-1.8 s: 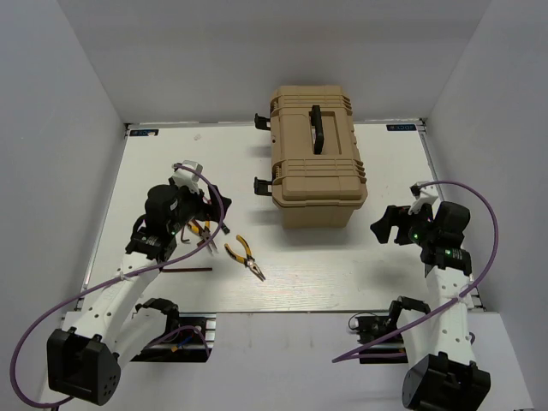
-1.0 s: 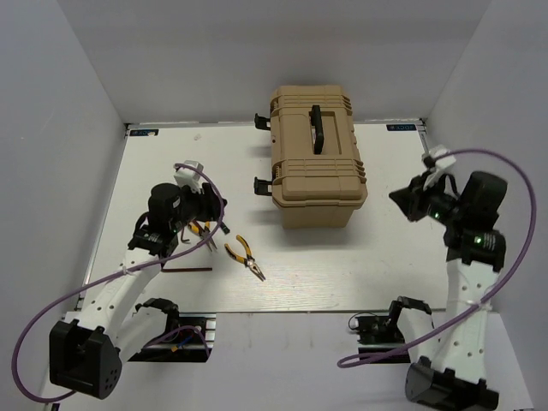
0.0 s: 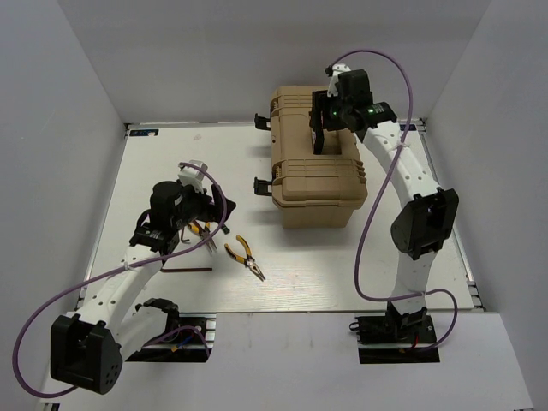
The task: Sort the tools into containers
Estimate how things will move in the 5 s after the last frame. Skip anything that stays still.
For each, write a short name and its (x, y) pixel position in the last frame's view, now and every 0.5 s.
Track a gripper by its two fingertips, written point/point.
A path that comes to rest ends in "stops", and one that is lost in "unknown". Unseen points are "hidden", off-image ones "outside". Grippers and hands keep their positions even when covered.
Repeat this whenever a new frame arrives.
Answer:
tan toolbox with hinged lid: (316, 156) (318, 156) (319, 158) (319, 157) (320, 153) (324, 151) (327, 149) (323, 147) (327, 150) (331, 155) (335, 160)
robot's left gripper: (213, 198)/(235, 203) (214, 198)/(236, 204) (214, 198)/(236, 204) (220, 197)/(239, 201) (233, 176)/(251, 178) (259, 169)/(277, 174) (274, 170)/(293, 178) (275, 169)/(281, 170) (275, 170)/(283, 171) (271, 179)/(279, 180) (268, 181)/(276, 182)
robot's right gripper: (311, 124)/(328, 122) (313, 126)/(318, 125) (315, 124)/(321, 123) (316, 126)/(321, 126) (336, 115)/(341, 117) (352, 110)/(355, 114) (360, 106)/(361, 110) (360, 109)/(360, 114) (387, 112)/(387, 117) (399, 130)/(401, 134) (405, 136)/(409, 143)

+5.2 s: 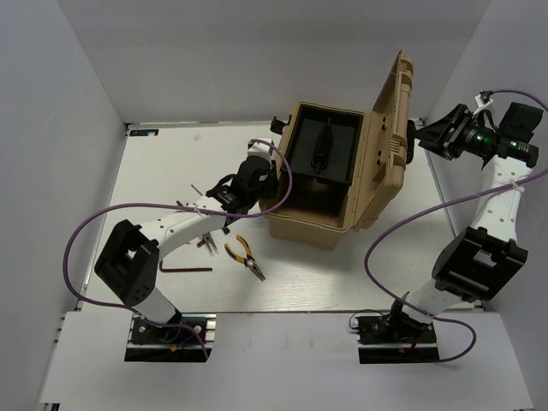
tan toolbox with hinged lid: (336, 161) (336, 161) (336, 161) (336, 161) (335, 160) (334, 155) (334, 152) stops
robot's left gripper: (267, 182)/(276, 182) (266, 181)/(277, 182) (265, 175)/(276, 176) (268, 180)/(280, 183) (268, 182)/(278, 183) (266, 184)/(276, 184) (266, 184)/(277, 183) (266, 185)/(276, 182) (262, 183)/(285, 176) (252, 172)/(279, 169) (217, 186)/(228, 185)
robot's right gripper: (412, 133)/(419, 141) (419, 140)/(431, 141) (426, 137)/(441, 134) (429, 132)/(445, 130) (429, 130)/(446, 128) (429, 131)/(445, 129) (428, 133)/(444, 131) (427, 135)/(444, 132) (427, 135)/(444, 133) (425, 137)/(444, 134) (424, 121)/(426, 120)

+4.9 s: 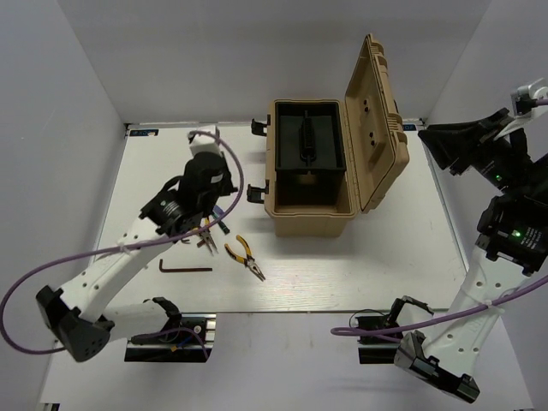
yellow-handled needle-nose pliers: (203, 234) (203, 234) (203, 234) (203, 234) (203, 234) (203, 234) (203, 234) (203, 234) (204, 233) (205, 227) (231, 177)
robot's left gripper: (229, 172)/(229, 172) (199, 214)/(224, 209) (198, 222)/(223, 216) (200, 226)/(225, 219) (204, 231)/(228, 225) (200, 232)/(217, 226) (204, 216)/(211, 214) (200, 218)/(210, 215) (204, 222)/(209, 221) (200, 214)/(204, 213) (225, 161)/(229, 161)
robot's right gripper: (422, 127)/(429, 124) (452, 68)/(456, 69) (435, 108)/(450, 108) (391, 98)/(399, 93) (322, 140)/(327, 135) (293, 187)/(293, 187) (291, 192)/(291, 192) (290, 194)/(290, 194) (290, 192)/(290, 192) (290, 197)/(294, 190) (296, 193)/(296, 193)

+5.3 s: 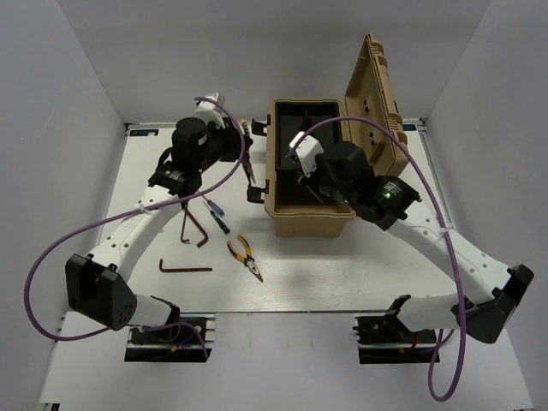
yellow-handled needle-nose pliers: (245, 151) (289, 154) (297, 172) (299, 184) (295, 188) stops
yellow and black pliers: (245, 258) (245, 258) (245, 258) (245, 258) (245, 258) (245, 258) (245, 258) (245, 258) (245, 258) (241, 258) (234, 248)
robot's left gripper: (248, 140)/(252, 140) (294, 145)/(298, 146) (300, 161)/(304, 161) (295, 165)/(313, 168) (266, 155)/(266, 155) (161, 232)/(184, 219) (153, 243)/(177, 229) stops
robot's right gripper: (308, 179)/(308, 179) (325, 170)/(325, 170) (328, 170)/(328, 170) (323, 176)/(324, 175) (303, 199)/(303, 199) (239, 249)/(241, 242) (242, 246)/(246, 239) (242, 241)/(247, 235) (244, 248)/(249, 242) (243, 250)/(244, 249) (224, 235)/(225, 234)

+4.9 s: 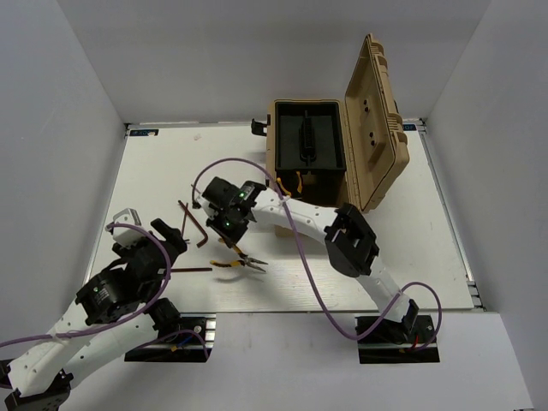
yellow and black pliers: (237, 258) (243, 215) (276, 188) (298, 196) (309, 201) (313, 203) stops
robot's left gripper: (153, 242)/(177, 229) (149, 243)/(171, 230) (177, 248)/(193, 239) (190, 269)/(207, 257) (190, 279)/(206, 265) (195, 274)/(206, 263) (194, 266)/(202, 255) (195, 266)/(202, 256) (194, 277)/(198, 272) (188, 287)/(195, 278) (190, 283)/(192, 282)
robot's right gripper: (230, 245)/(231, 244) (226, 195)/(227, 194) (288, 152)/(289, 151) (302, 174)/(304, 173) (299, 170)/(302, 168) (289, 183)/(289, 183) (291, 189)/(291, 189) (292, 191)/(292, 191) stops

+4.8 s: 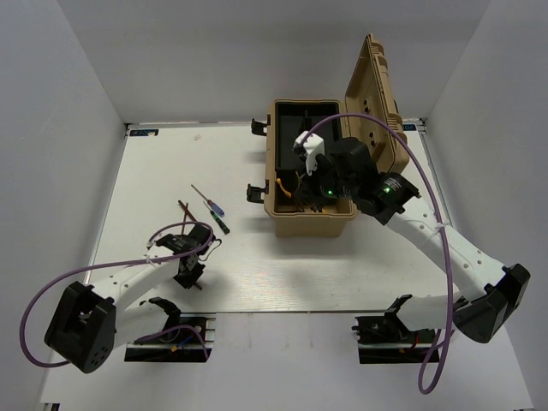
long brown hex key: (183, 271) (182, 254) hidden (190, 266) (191, 267) (191, 267) (191, 267) stops
robot's left gripper: (191, 283)/(192, 281) (191, 271)/(192, 269) (189, 257)/(191, 255) (196, 276)/(197, 275) (197, 278)/(198, 277) (188, 280)/(199, 273) (193, 270)/(196, 269) (191, 273)/(197, 269) (194, 267)/(198, 265) stops
robot's right gripper: (295, 193)/(295, 193) (291, 199)/(297, 191) (290, 199)/(296, 193) (291, 199)/(296, 193) (292, 200)/(297, 194) (293, 201)/(298, 195) (296, 200)/(302, 194) (298, 199)/(303, 193) (299, 198)/(305, 192) stops

